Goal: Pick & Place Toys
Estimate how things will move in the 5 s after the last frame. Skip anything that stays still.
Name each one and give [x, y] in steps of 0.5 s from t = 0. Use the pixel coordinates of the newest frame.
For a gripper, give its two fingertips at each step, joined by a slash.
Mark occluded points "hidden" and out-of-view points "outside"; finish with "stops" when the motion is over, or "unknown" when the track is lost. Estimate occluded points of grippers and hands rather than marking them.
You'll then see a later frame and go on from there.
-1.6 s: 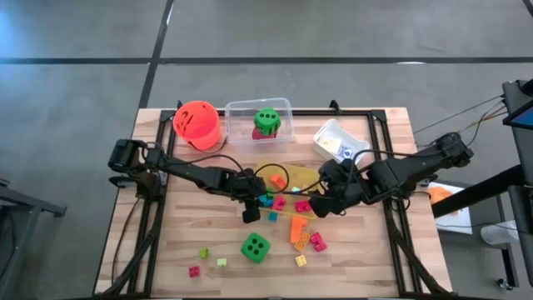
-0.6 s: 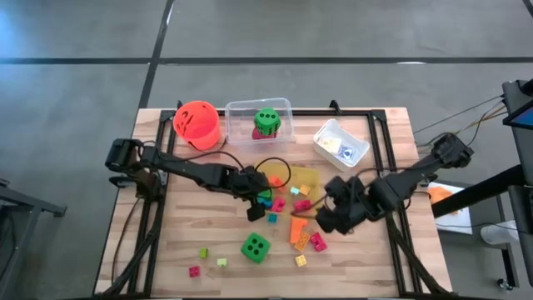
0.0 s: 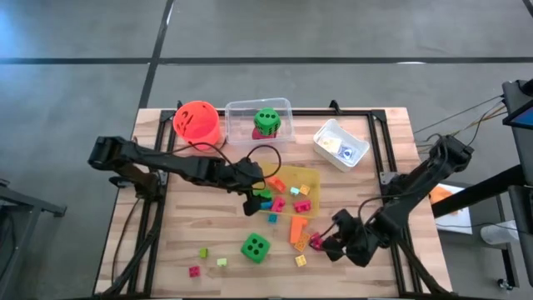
pink toy brick: [318, 242] [318, 242] [318, 242] [318, 242] [318, 242] [318, 241] [319, 241] [316, 204] [307, 183] [301, 172] [301, 175]
robot's left gripper: [265, 181]/[270, 200] [255, 182]/[260, 201] [255, 182]/[260, 201] [254, 182]/[259, 201] [254, 182]/[259, 201] [252, 182]/[257, 201] [248, 183]/[254, 201] [248, 183]/[254, 201] [227, 198]/[232, 217] [217, 205]/[223, 223] [211, 210]/[218, 229]
robot's right gripper: [321, 246]/[332, 237] [323, 250]/[335, 245] [318, 245]/[329, 240] [313, 250]/[326, 245] [315, 249]/[323, 247] [318, 247]/[319, 247] [318, 248]/[318, 248] [317, 212]/[317, 212] [304, 187]/[304, 187] [299, 183]/[300, 183] [300, 182]/[300, 182]

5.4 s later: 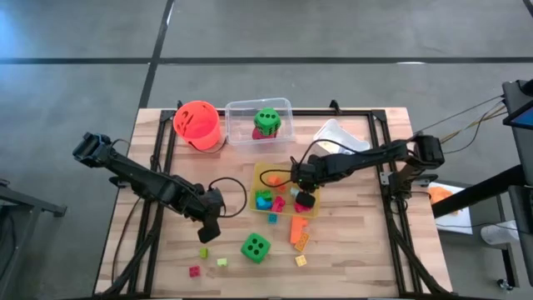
robot's left gripper: [211, 210]/[218, 229] [211, 210]/[219, 229] [211, 210]/[219, 229] [211, 210]/[219, 229] [211, 211]/[218, 229] [203, 222]/[217, 234] [192, 235]/[210, 244] [191, 249]/[211, 254] [196, 250]/[215, 256] [197, 252]/[216, 258] [202, 254]/[212, 257]
robot's right gripper: [301, 185]/[301, 185] [302, 186]/[302, 185] [301, 186]/[301, 186] [300, 188]/[301, 188] [299, 192]/[302, 183] [299, 189]/[304, 179] [299, 189]/[305, 178] [307, 189]/[313, 178] stops

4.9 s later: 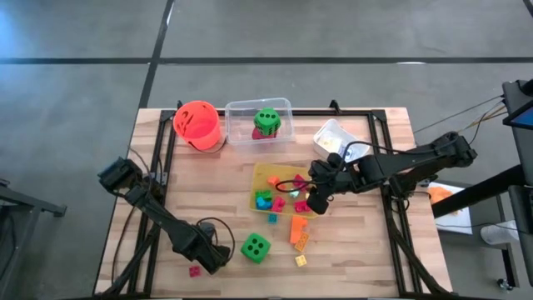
pink toy brick: [301, 182] [301, 182] [301, 182] [301, 182] [301, 182] [301, 182] [300, 182] [296, 181] [292, 178] stops
robot's left gripper: [200, 254]/[213, 258] [205, 256]/[209, 257] [227, 229]/[231, 230] [258, 185]/[261, 186] [260, 178]/[263, 181] [267, 182]/[269, 186] [264, 184]/[266, 187] [253, 188]/[255, 191] [253, 190]/[255, 194] [257, 195]/[259, 199] [256, 195]/[260, 202]
robot's right gripper: [306, 189]/[312, 177] [306, 189]/[312, 177] [307, 194]/[313, 183] [309, 202]/[315, 191] stops

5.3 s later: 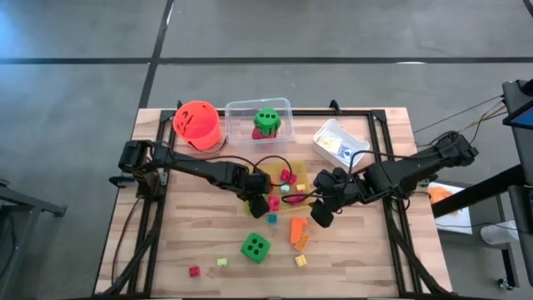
robot's left gripper: [255, 194]/[261, 203] [252, 191]/[262, 205] [240, 188]/[253, 199] [228, 223]/[243, 233] [233, 235]/[247, 246] [241, 235]/[255, 246] [245, 238]/[259, 249] [247, 244]/[259, 254] [249, 243]/[259, 254] [252, 245]/[256, 249] [253, 249]/[256, 253]
robot's right gripper: [310, 205]/[316, 194] [310, 205]/[316, 194] [310, 206]/[316, 195] [304, 221]/[309, 209] [293, 241]/[299, 230] [279, 247]/[283, 242] [277, 245]/[278, 245] [280, 251]/[280, 251] stops

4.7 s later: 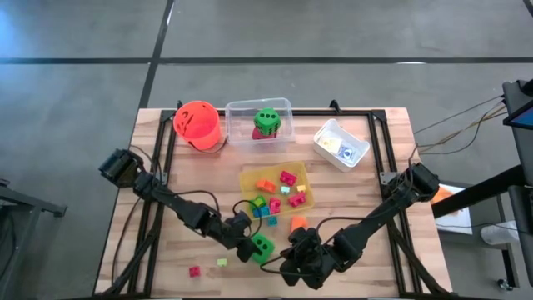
green foam die: [261, 248] [259, 234] [257, 219] [256, 204] [257, 169] [252, 148] [244, 133] [241, 124] [243, 119] [240, 122] [239, 125]
robot's left gripper: [252, 245]/[256, 250] [254, 252]/[257, 256] [253, 239]/[255, 242] [247, 202]/[250, 205] [248, 168]/[251, 171] [243, 146]/[247, 149] [234, 130]/[238, 134] [235, 123]/[238, 128] [239, 117]/[241, 122] [237, 119]/[239, 125] [239, 124]/[240, 128]
robot's right gripper: [281, 253]/[281, 253] [281, 253]/[282, 253] [287, 246]/[287, 246] [299, 230]/[299, 230] [301, 229]/[301, 228] [313, 218]/[313, 218] [319, 208]/[319, 207] stops

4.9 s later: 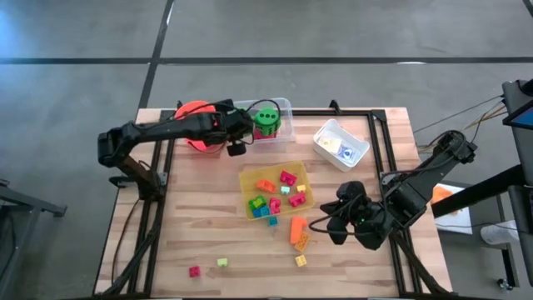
green foam die: [239, 124] [240, 127] [241, 131] [243, 134] [243, 135] [242, 138] [242, 140] [241, 142] stops
robot's left gripper: [238, 122]/[240, 126] [240, 126]/[241, 130] [240, 129]/[241, 134] [241, 133]/[241, 137] [242, 135]/[242, 139] [241, 137]/[241, 142] [239, 132]/[242, 145] [238, 130]/[240, 145] [238, 122]/[242, 138] [230, 128]/[238, 143] [229, 171]/[239, 187]
robot's right gripper: [321, 207]/[321, 207] [322, 208]/[322, 208] [322, 209]/[322, 209] [322, 210]/[322, 210] [322, 210]/[322, 210] [322, 210]/[322, 210] [322, 210]/[322, 210] [322, 211]/[323, 211] [322, 211]/[323, 211] [324, 204]/[324, 204] [330, 201]/[332, 199]

